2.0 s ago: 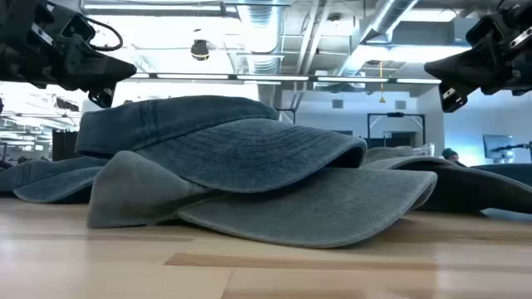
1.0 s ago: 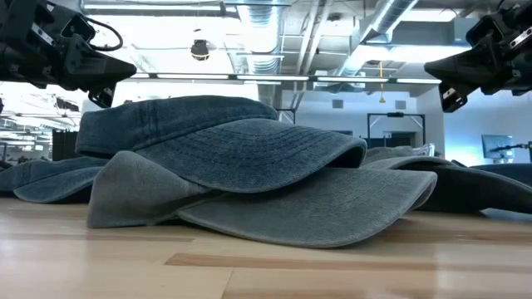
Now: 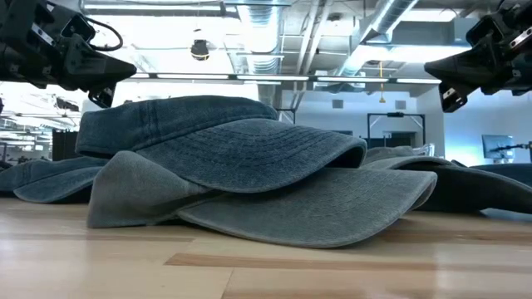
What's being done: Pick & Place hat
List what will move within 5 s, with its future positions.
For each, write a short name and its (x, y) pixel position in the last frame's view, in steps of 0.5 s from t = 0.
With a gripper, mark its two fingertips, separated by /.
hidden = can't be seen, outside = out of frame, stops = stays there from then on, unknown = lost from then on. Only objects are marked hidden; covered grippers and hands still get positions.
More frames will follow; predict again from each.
blue denim visor: (63, 179) (63, 179) (63, 179) (63, 179) (63, 179) (63, 179) (63, 179) (63, 179) (61, 180) (77, 115) hidden
robot's left gripper: (140, 72)/(140, 71) (140, 71)/(140, 71) (142, 70)/(141, 69) (163, 34)/(163, 34) (213, 23)/(213, 23) (188, 49)/(189, 48) (119, 96)/(134, 91) (85, 144)/(110, 144) (97, 172)/(107, 172) (112, 102)/(112, 102) (164, 24)/(164, 24)

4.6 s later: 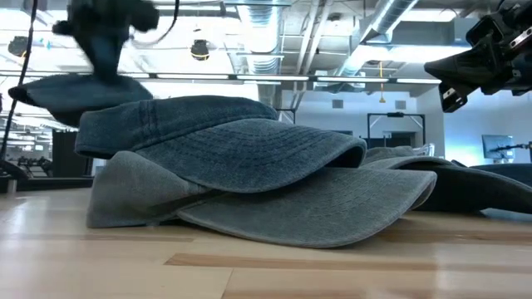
blue denim visor: (81, 99) hidden hidden hidden hidden hidden hidden hidden hidden hidden (238, 113)
robot's left gripper: (116, 80)/(116, 80) (177, 24)/(177, 24) (240, 67)/(240, 67) (246, 118)/(246, 118) (248, 119)/(248, 121) (250, 114)/(250, 114) (250, 86)/(252, 88) (233, 95)/(241, 90) (246, 112)/(252, 110) (247, 120)/(248, 120) (249, 83)/(249, 83)

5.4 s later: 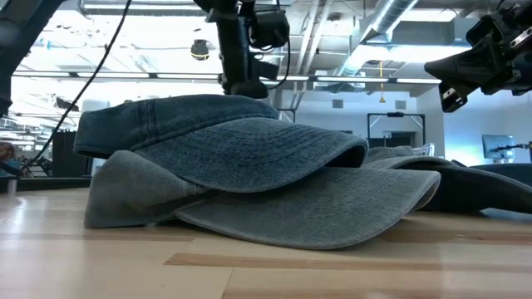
robot's left gripper: (244, 119)/(245, 120) (245, 113)/(246, 117) (243, 94)/(249, 95) (219, 26)/(225, 16) (164, 44)/(172, 30) (193, 82)/(202, 68) (205, 99)/(214, 86) (213, 102)/(220, 96) (192, 87)/(197, 84) (185, 112)/(207, 104) (203, 128)/(228, 118)
robot's right gripper: (425, 69)/(425, 69) (425, 69)/(425, 69) (425, 69)/(425, 69) (425, 69)/(425, 69) (426, 49)/(426, 49) (416, 42)/(416, 42) (406, 92)/(406, 92) (402, 89)/(402, 89) (403, 92)/(403, 92) (402, 95)/(402, 95) (401, 97)/(401, 97)

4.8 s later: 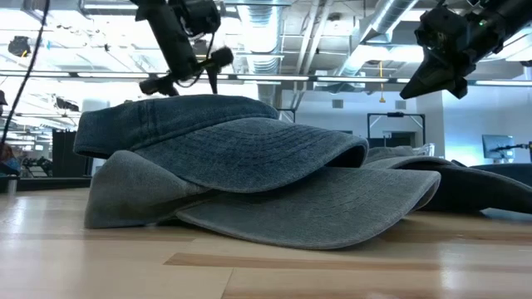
robot's left gripper: (194, 116)/(219, 106) (207, 134)/(231, 124) (198, 136)/(223, 128) (202, 134)/(225, 125) (219, 128)/(239, 116) (239, 115)/(241, 113) (247, 110)/(247, 110) (262, 92)/(263, 91) (268, 83)/(278, 69) (265, 101)/(280, 93) (266, 129)/(281, 126)

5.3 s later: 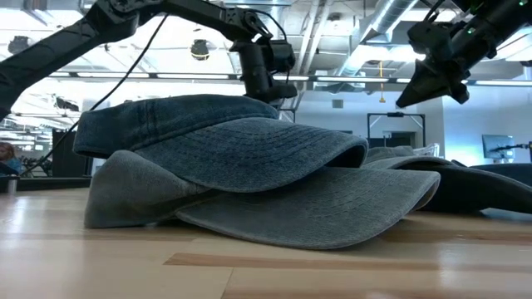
blue denim visor: hidden (254, 114) (254, 126) (254, 128) hidden (276, 138) (273, 149) stops
robot's left gripper: (265, 132)/(269, 132) (265, 96)/(265, 96) (266, 110)/(266, 110) (258, 122)/(258, 122) (262, 127)/(263, 128) (265, 142)/(267, 144) (259, 126)/(267, 131) (253, 61)/(261, 56) (277, 13)/(277, 13) (231, 6)/(231, 6) outside
robot's right gripper: (398, 105)/(398, 105) (397, 105)/(397, 105) (395, 101)/(395, 101) (392, 99)/(392, 99) (388, 93)/(388, 93) (388, 93)/(388, 93) (388, 93)/(388, 93) (387, 92)/(387, 92) (381, 79)/(381, 79) (367, 68)/(367, 68) (417, 120)/(417, 120)

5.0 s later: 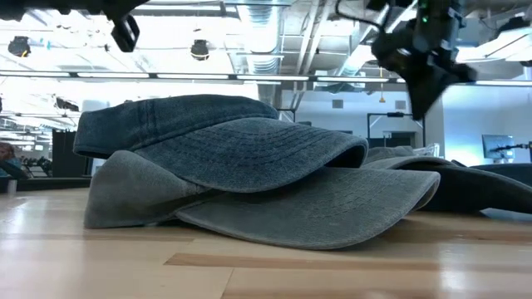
light grey visor: (389, 168) (389, 168) (389, 167) (389, 166) (375, 140) (338, 72) (363, 100) (354, 128) (354, 139) (350, 152) (349, 155)
robot's left gripper: outside (160, 5)/(160, 5) (158, 14)/(158, 14) (159, 16)/(159, 16) (160, 16)/(160, 16) (163, 21)/(163, 21) (165, 24)/(165, 24) (165, 25)/(165, 25) (168, 26)/(168, 26) (166, 22)/(165, 16) (177, 30)/(179, 10)
robot's right gripper: (417, 120)/(417, 120) (434, 134)/(444, 136) (396, 161)/(430, 171) (394, 176)/(416, 185) (368, 132)/(368, 132) (344, 45)/(344, 46) (378, 72)/(378, 72) (371, 112)/(371, 112) (374, 123)/(379, 128) (368, 75)/(380, 90) (377, 55)/(390, 72)

